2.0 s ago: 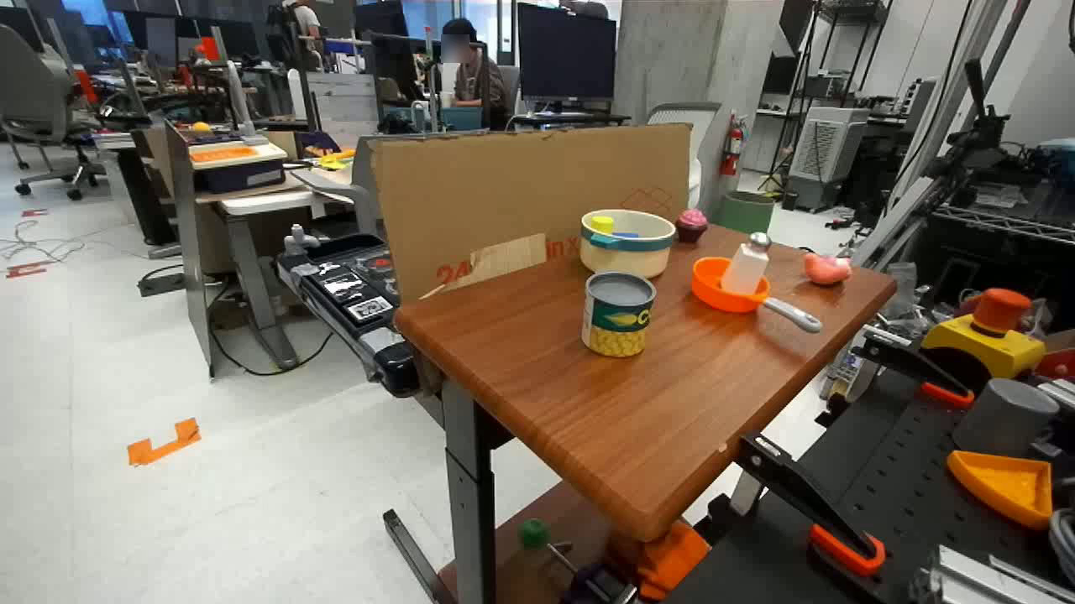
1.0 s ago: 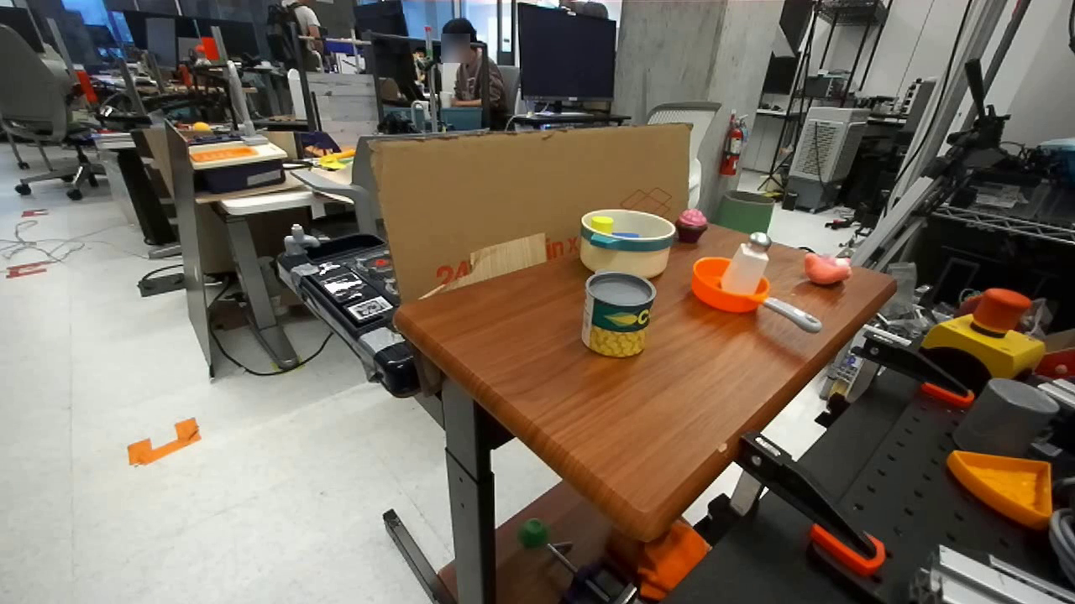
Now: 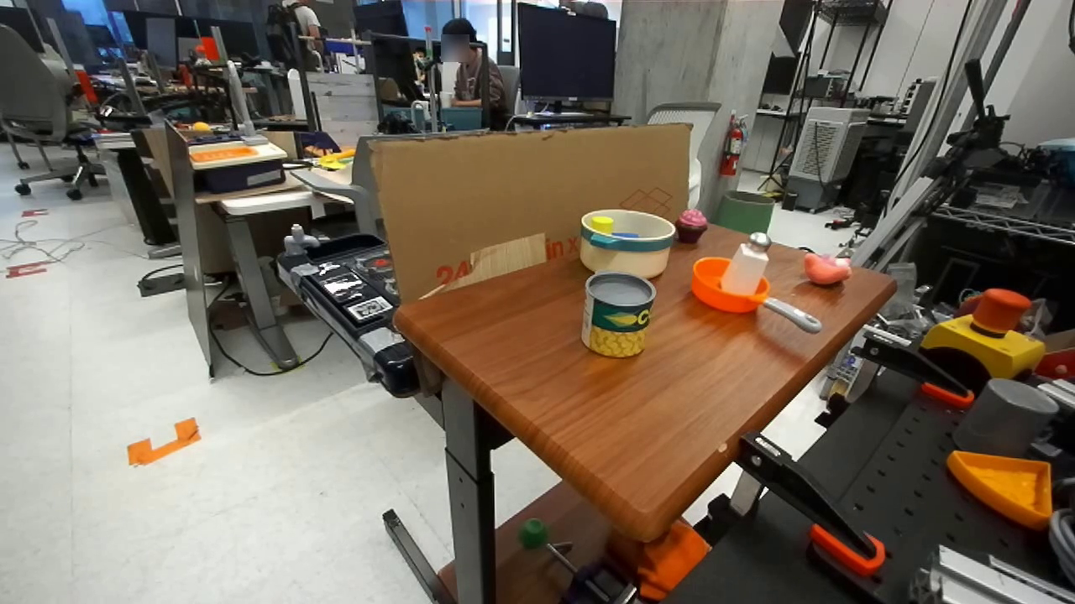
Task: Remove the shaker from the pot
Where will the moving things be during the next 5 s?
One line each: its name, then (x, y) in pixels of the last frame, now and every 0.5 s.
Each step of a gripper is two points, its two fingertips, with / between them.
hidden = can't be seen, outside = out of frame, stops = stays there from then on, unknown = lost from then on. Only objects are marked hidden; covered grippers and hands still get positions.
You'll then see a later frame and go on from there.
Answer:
gripper: outside outside (756, 85)/(690, 75) (741, 123)/(692, 121) (751, 83)/(730, 87) (744, 105)/(724, 110) (724, 76)/(690, 65) (773, 16)/outside outside outside outside

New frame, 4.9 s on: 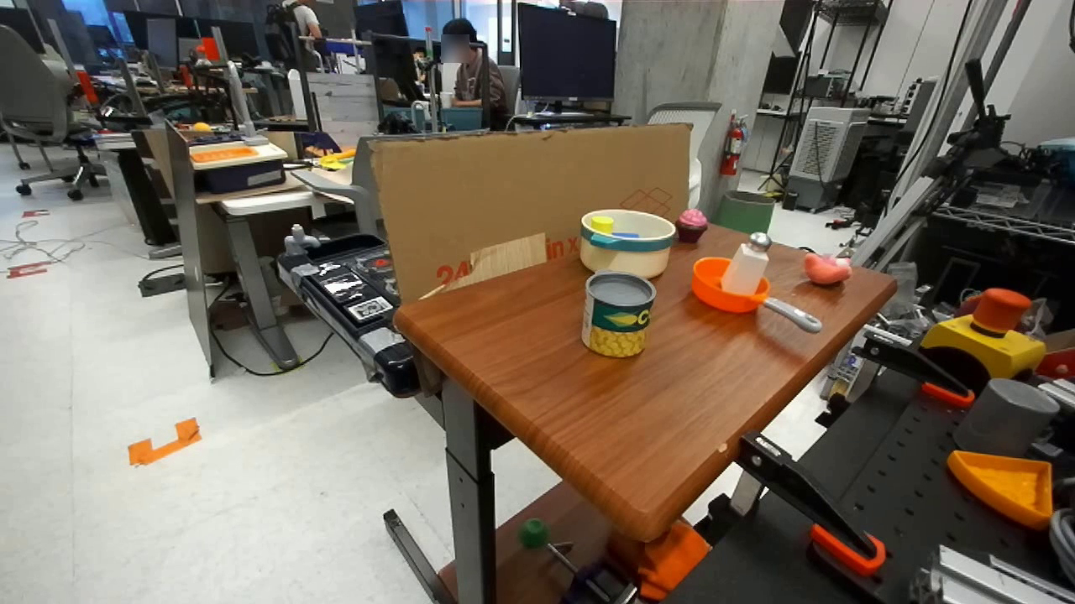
gripper: outside outside (955, 48)/(863, 51) (892, 101)/(812, 109) (844, 125)/(776, 136) (827, 133)/(774, 139) (830, 130)/(783, 129) (825, 132)/(783, 132) (832, 127)/(782, 132) (835, 145)/(777, 160) (820, 169)/(761, 186)

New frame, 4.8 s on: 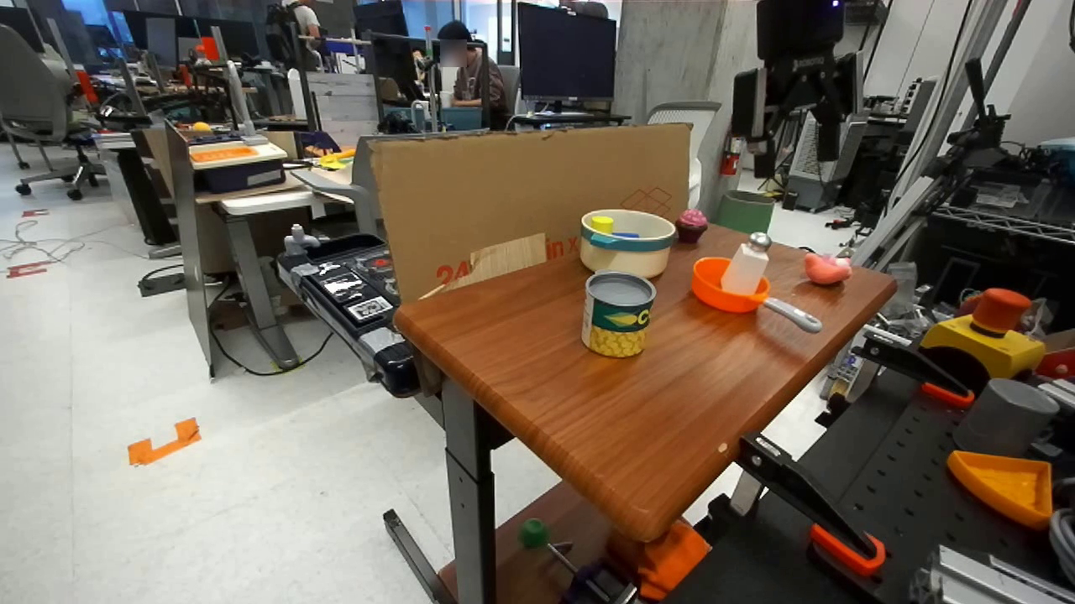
gripper: (826, 162)/(767, 178) (808, 174)/(750, 192) (791, 171)/(735, 192) (786, 175)/(733, 198) (782, 191)/(731, 212) (780, 210)/(730, 232) (763, 214)/(713, 234) (756, 214)/(708, 234) (766, 223)/(729, 246) (771, 227)/(736, 251) (767, 244)/(751, 256)

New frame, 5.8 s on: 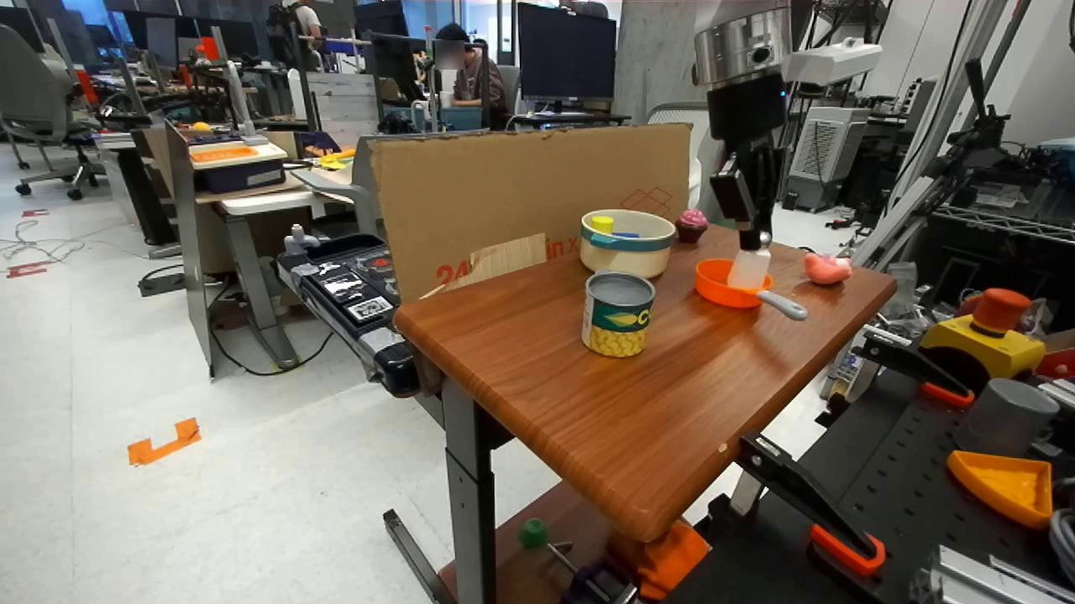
white salt shaker with silver cap: (749, 265) (726, 226) (704, 188) (694, 187) (684, 186) (702, 197) (737, 214) (767, 231) (749, 239) (690, 257) (684, 276)
gripper: (761, 242)/(752, 249) (746, 221)/(734, 227) (721, 164)/(705, 167) (707, 157)/(690, 159) (698, 157)/(680, 160) (719, 166)/(701, 170) (757, 190)/(740, 196) (780, 197)/(766, 206) (759, 200)/(748, 212) (695, 222)/(682, 233) (697, 242)/(686, 254)

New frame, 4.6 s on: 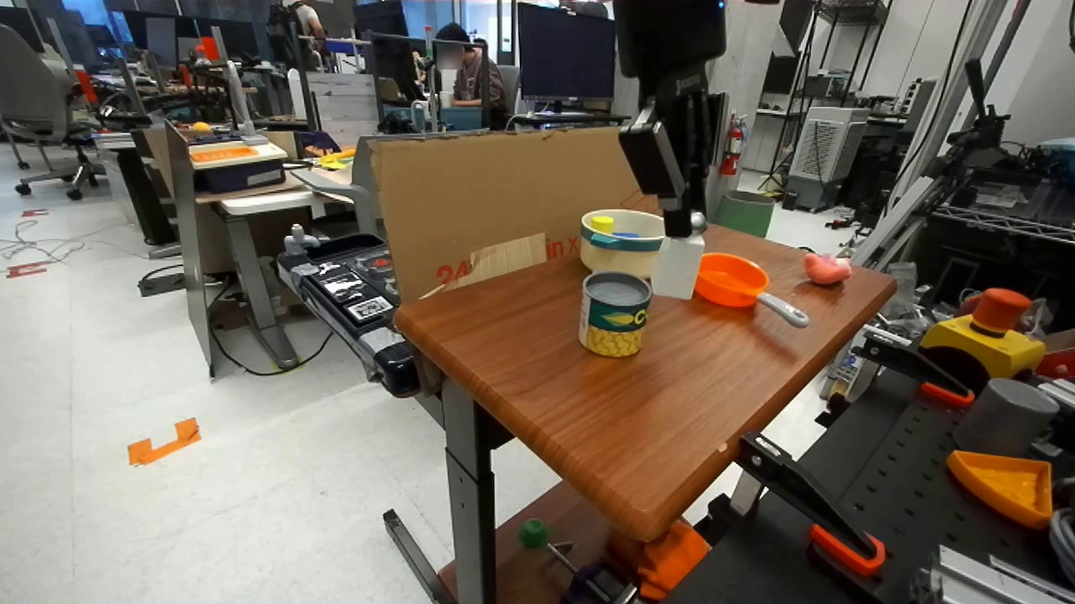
white salt shaker with silver cap: (679, 260) (685, 279) (680, 280) (676, 280) (672, 280) (670, 278) (668, 276) (663, 273) (663, 275) (672, 282) (702, 286)
gripper: (692, 225)/(680, 236) (698, 244)/(687, 256) (694, 244)/(683, 256) (690, 244)/(678, 256) (684, 244)/(672, 255) (687, 244)/(675, 255) (686, 242)/(671, 252) (681, 239)/(662, 249) (680, 240)/(661, 249) (689, 247)/(671, 257) (724, 254)/(708, 267)

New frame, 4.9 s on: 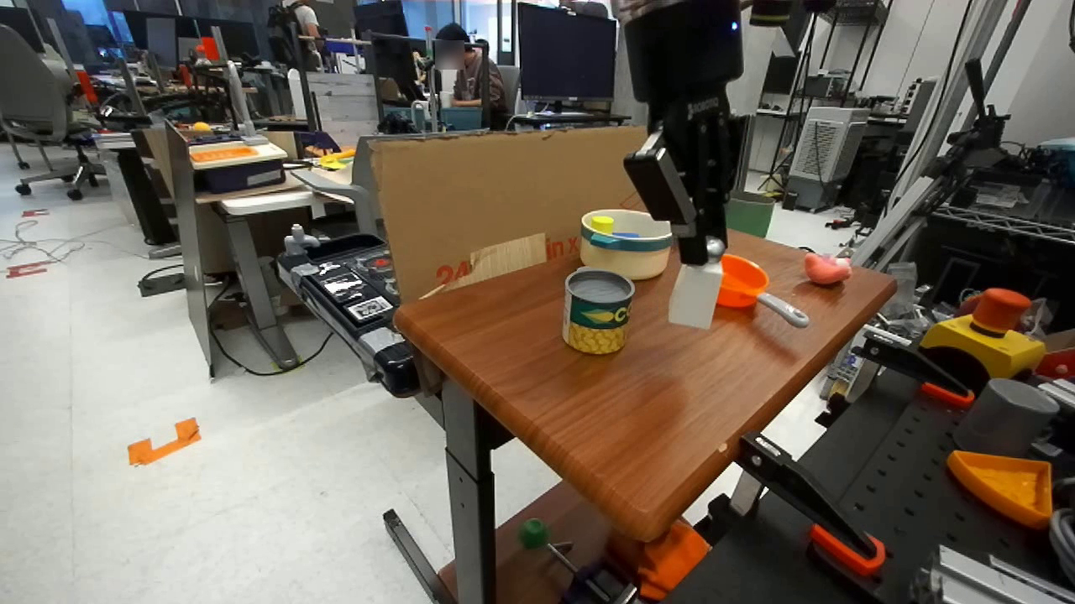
white salt shaker with silver cap: (697, 287) (715, 285) (736, 275) (749, 274) (755, 288) (749, 325) (736, 345) (718, 343) stops
gripper: (711, 252)/(695, 263) (729, 250)/(714, 262) (749, 240)/(736, 252) (779, 228)/(768, 242) (760, 247)/(750, 262) (751, 281)/(743, 299) (746, 308)/(738, 327) (716, 299)/(705, 317) (719, 299)/(708, 317) (730, 302)/(719, 321) (729, 292)/(710, 324)

